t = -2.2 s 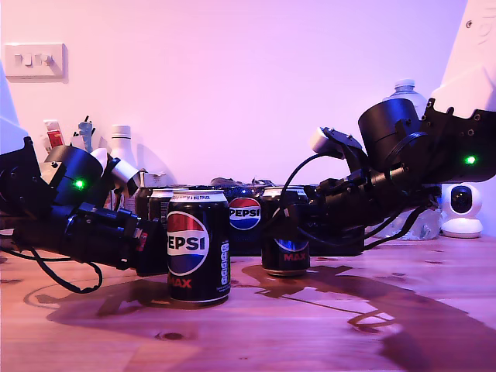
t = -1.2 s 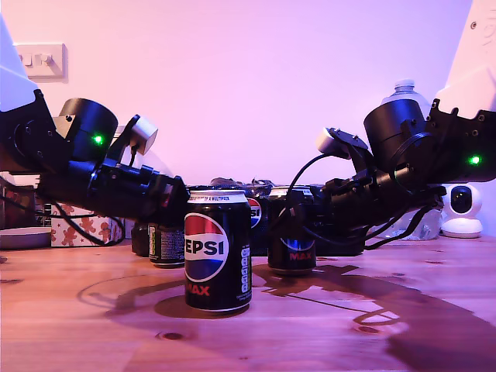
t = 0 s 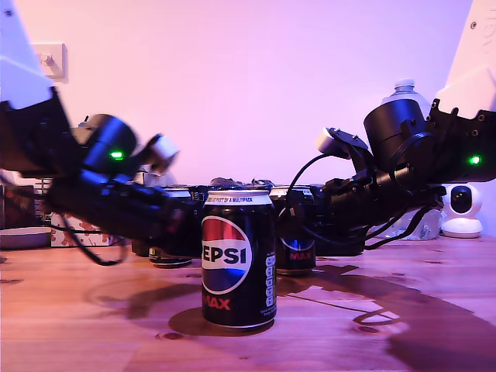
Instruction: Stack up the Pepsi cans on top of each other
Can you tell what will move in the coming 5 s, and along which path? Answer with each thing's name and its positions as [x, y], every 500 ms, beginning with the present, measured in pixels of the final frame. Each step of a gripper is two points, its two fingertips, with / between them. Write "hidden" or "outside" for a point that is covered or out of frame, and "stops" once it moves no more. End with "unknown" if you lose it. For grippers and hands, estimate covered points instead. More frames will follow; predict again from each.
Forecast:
black Pepsi Max can: [291, 231] [291, 230] [292, 224] [295, 194] [301, 164] [297, 144] [293, 124] [271, 118] [240, 98] [235, 100] [233, 101]
left gripper: [219, 254]/[217, 250] [198, 237]/[198, 233] [182, 222]/[182, 218] [178, 209]/[178, 206] [173, 184]/[175, 180] [172, 179]/[173, 175] [171, 174]/[172, 170] stops
right gripper: [268, 230]/[305, 229] [269, 229]/[305, 228] [270, 222]/[305, 221] [273, 190]/[308, 192] [278, 160]/[313, 163] [273, 141]/[309, 147] [269, 122]/[304, 130] [244, 116]/[282, 127] [208, 97]/[251, 112] [201, 100]/[246, 116] [199, 101]/[243, 118]

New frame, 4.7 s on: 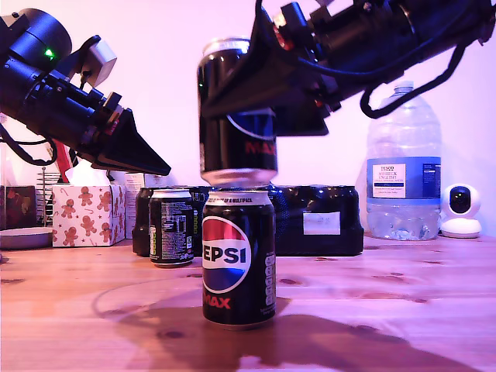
black Pepsi Max can: [239, 260] [239, 260] [239, 260] [239, 260] [239, 260] [239, 260] [239, 260] [239, 260] [241, 260] [245, 261] [250, 261]
black Pepsi Max can: [237, 112] [234, 102] [242, 117] [241, 119] [244, 120] [242, 122] [239, 123] [239, 123] [241, 123] [244, 123] [249, 122]
right gripper: [203, 112]/[247, 127] [200, 102]/[244, 118] [211, 120]/[252, 131] [210, 123]/[252, 132] [212, 124]/[254, 136] [210, 126]/[252, 138] [206, 129]/[248, 139] [207, 129]/[248, 139] [208, 128]/[250, 140] [211, 128]/[254, 140] [214, 127]/[258, 139]

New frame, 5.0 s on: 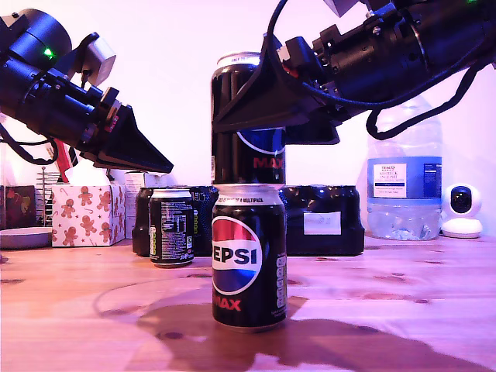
left gripper: [171, 171]/[173, 167] [171, 171]/[173, 167] [171, 171]/[173, 167] [171, 171]/[173, 167] [171, 171]/[173, 167] [171, 171]/[173, 167] [164, 148]/[165, 143] [156, 124]/[158, 119] [133, 120]/[135, 116] [111, 121]/[109, 119] [108, 119]/[95, 120]
right gripper: [214, 127]/[258, 139] [213, 131]/[262, 142] [211, 122]/[264, 136] [213, 65]/[267, 90] outside outside outside [489, 46]/[494, 70] [484, 63]/[494, 84] [480, 78]/[494, 98] [478, 86]/[494, 105]

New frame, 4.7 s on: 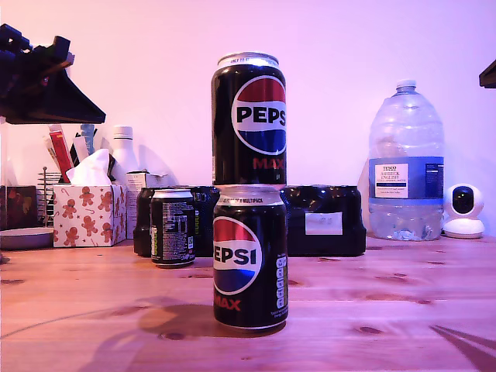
left gripper: [105, 119]/[101, 119] [111, 118]/[90, 122] [117, 117]/[80, 125] [135, 146]/[92, 153] [157, 183]/[114, 187] [172, 203]/[128, 205] [185, 222]/[141, 221] [186, 228]/[147, 226] [185, 231]/[153, 228] [188, 231]/[156, 228] [191, 232]/[160, 228]
right gripper: [480, 81]/[494, 101] [477, 89]/[494, 107] [475, 98]/[494, 114] [451, 81]/[494, 102] [424, 64]/[494, 89] [413, 71]/[491, 93] [405, 76]/[489, 97] [406, 76]/[490, 97] [406, 76]/[490, 97] [408, 77]/[492, 98] [409, 78]/[494, 99]

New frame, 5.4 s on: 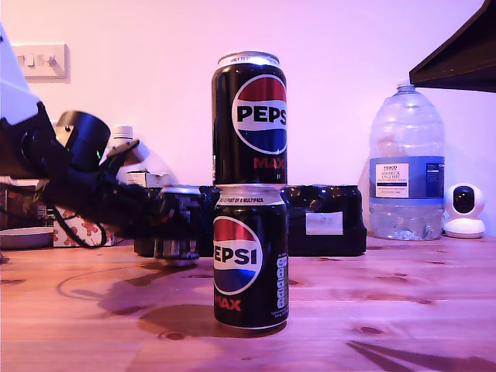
black Pepsi Max can: [177, 226] [177, 224] [180, 205] [181, 143] [202, 89] [223, 35] [241, 2] [251, 0] [248, 0] stops
left gripper: [193, 232]/[163, 228] [194, 229]/[164, 226] [196, 209]/[166, 206] [195, 146]/[166, 146] [218, 90]/[189, 93] [241, 34]/[211, 41] [259, 0]/[230, 8] [268, 0]/[240, 5] [265, 0]/[237, 1] [262, 0]/[235, 6] [263, 0]/[235, 10]
right gripper: [410, 78]/[494, 99] [410, 78]/[494, 99] [410, 78]/[494, 99] [410, 78]/[494, 99] [407, 71]/[494, 93] [403, 65]/[494, 87] [402, 59]/[494, 83] stops

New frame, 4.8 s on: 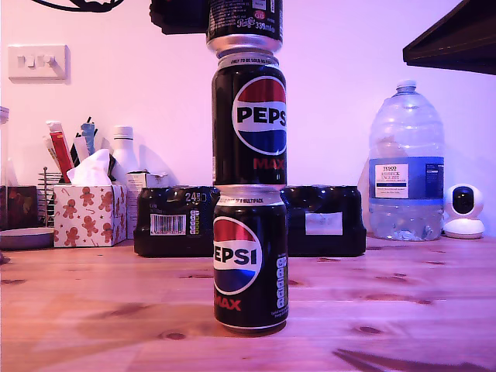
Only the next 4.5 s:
left gripper: [262, 0]/[234, 8] [265, 0]/[237, 12] [261, 0]/[233, 13] [262, 0]/[234, 13] [263, 0]/[235, 14] [265, 0]/[237, 16] [265, 0]/[237, 16] [264, 1]/[236, 16] [266, 0]/[234, 17] [273, 0]/[226, 17]

